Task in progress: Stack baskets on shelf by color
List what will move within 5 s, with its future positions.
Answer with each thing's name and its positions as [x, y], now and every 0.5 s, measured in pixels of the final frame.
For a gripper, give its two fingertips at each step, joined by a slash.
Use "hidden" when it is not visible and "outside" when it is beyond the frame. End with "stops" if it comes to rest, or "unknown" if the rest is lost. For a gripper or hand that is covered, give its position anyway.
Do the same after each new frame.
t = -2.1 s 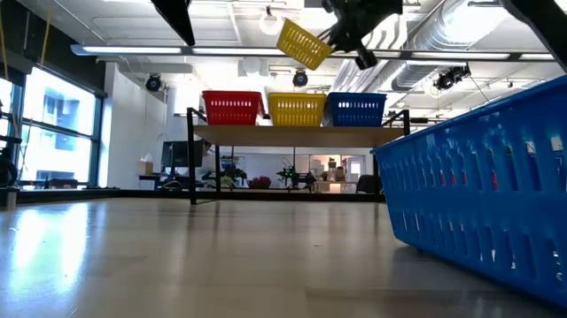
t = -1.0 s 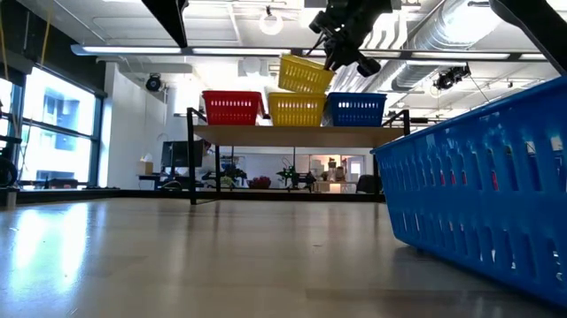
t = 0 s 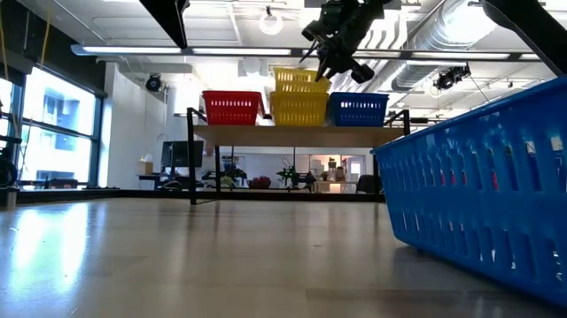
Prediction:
yellow plastic basket: [300, 87] [299, 104] stops
robot's right gripper: [316, 82]/[318, 83] [311, 75]/[316, 80] [312, 58]/[317, 64] [316, 36]/[319, 43] [354, 40]/[356, 48] [413, 26]/[409, 37] [448, 44]/[444, 51] [471, 96]/[471, 98] [466, 134]/[468, 135] [473, 155]/[474, 154] [474, 162]/[472, 160]

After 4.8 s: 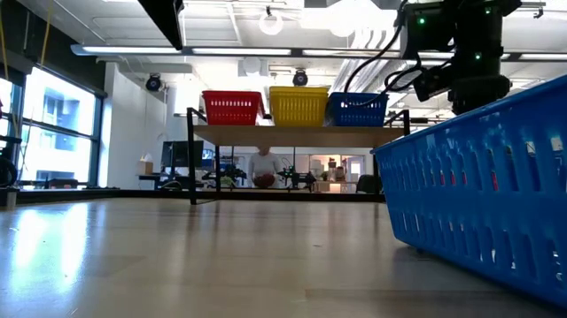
red plastic basket: [471, 184] [471, 184] [470, 181] [450, 152] [373, 72] [333, 37] [327, 76] [337, 123] [346, 169] [341, 179] [336, 189]
robot's left gripper: [180, 50]/[178, 47] [186, 48]/[185, 45] [186, 48]/[185, 45] [180, 47]/[183, 40] [176, 47]/[187, 40] [190, 41]/[203, 31] [191, 47]/[207, 38] [191, 58]/[208, 50] [191, 57]/[208, 47] [187, 53]/[203, 43] [187, 52]/[202, 40]
robot's right gripper: [472, 155]/[471, 154] [484, 181]/[480, 177] [497, 188]/[496, 188] [474, 149]/[474, 149] [400, 57]/[400, 57] outside [360, 74]/[360, 74] [356, 152]/[356, 152] [363, 164]/[362, 164] [347, 134]/[347, 139] [385, 52]/[385, 59]

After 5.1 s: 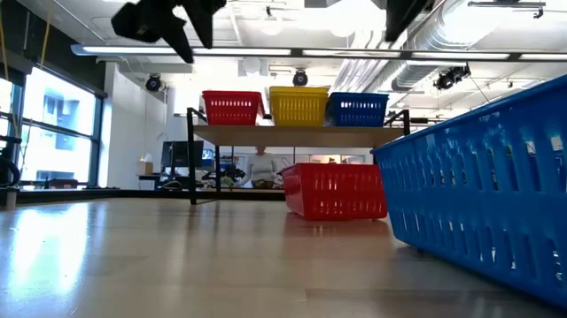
red plastic basket: [335, 191] [335, 191] [335, 191] [335, 191] [326, 190] [310, 154] [294, 63] [258, 18] [234, 51] [235, 80] [236, 95]
robot's left gripper: [191, 61]/[207, 49] [239, 95]/[256, 83] [276, 149]/[294, 138] [276, 179]/[296, 170] [283, 178]/[290, 175] [290, 161]/[291, 161] [279, 64]/[279, 63] [237, 21]/[237, 21] [216, 53]/[216, 52] [217, 82]/[217, 82] [217, 94]/[219, 92]
robot's right gripper: [390, 36]/[390, 44] outside outside outside/[414, 5] outside/[413, 4] outside/[410, 1] stops

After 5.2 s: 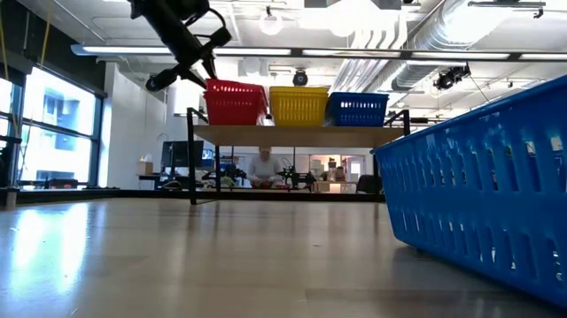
blue plastic basket: [492, 190] [492, 190] [492, 190] [492, 190] [492, 190] [492, 190] [481, 179] [428, 122] [374, 65] [352, 37] [351, 27]
robot's left gripper: [216, 94]/[221, 91] [212, 78]/[217, 74] [212, 45]/[217, 37] [202, 29]/[206, 19] [185, 37]/[188, 29] [184, 38]/[186, 30] [184, 38]/[186, 29] [184, 38]/[185, 30] [180, 30]/[180, 21] [174, 32]/[172, 22] [170, 35]/[169, 25]
robot's right gripper: outside/[407, 1] outside outside outside outside outside outside outside [402, 1]/[402, 1] outside [348, 16]/[348, 16]

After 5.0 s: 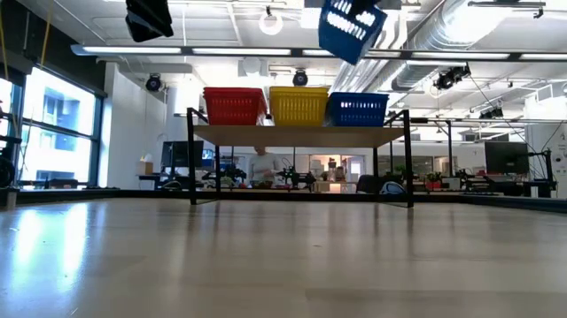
blue plastic basket: [351, 27] [352, 56] [356, 75] [363, 86] [365, 91] [365, 98] [364, 106] stops
robot's left gripper: [170, 35]/[169, 25] [176, 41]/[176, 33] [179, 48]/[180, 41] [179, 48]/[180, 40] [179, 48]/[180, 40] [179, 48]/[180, 40] [179, 53]/[179, 46] [169, 51]/[167, 41] [141, 55]/[134, 43] [140, 85]/[132, 75] [139, 92]/[132, 84]
robot's right gripper: [348, 16]/[348, 16] [356, 55]/[356, 55] [361, 82]/[361, 82] [370, 89]/[370, 89] [369, 90]/[369, 90] [369, 89]/[368, 89] [361, 73]/[362, 74] [347, 57]/[351, 60] [338, 23]/[342, 32] outside outside

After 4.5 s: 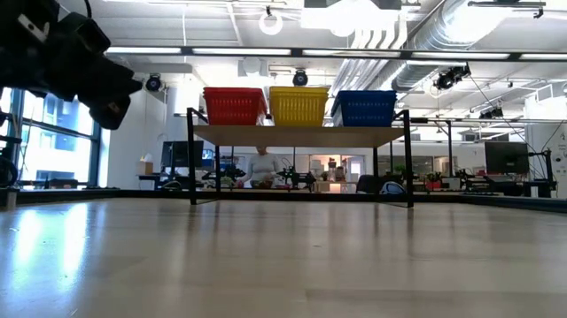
robot's right gripper: outside outside outside/[455, 3] [452, 50]/[448, 60] [442, 73]/[438, 83] [434, 87]/[432, 96] stops

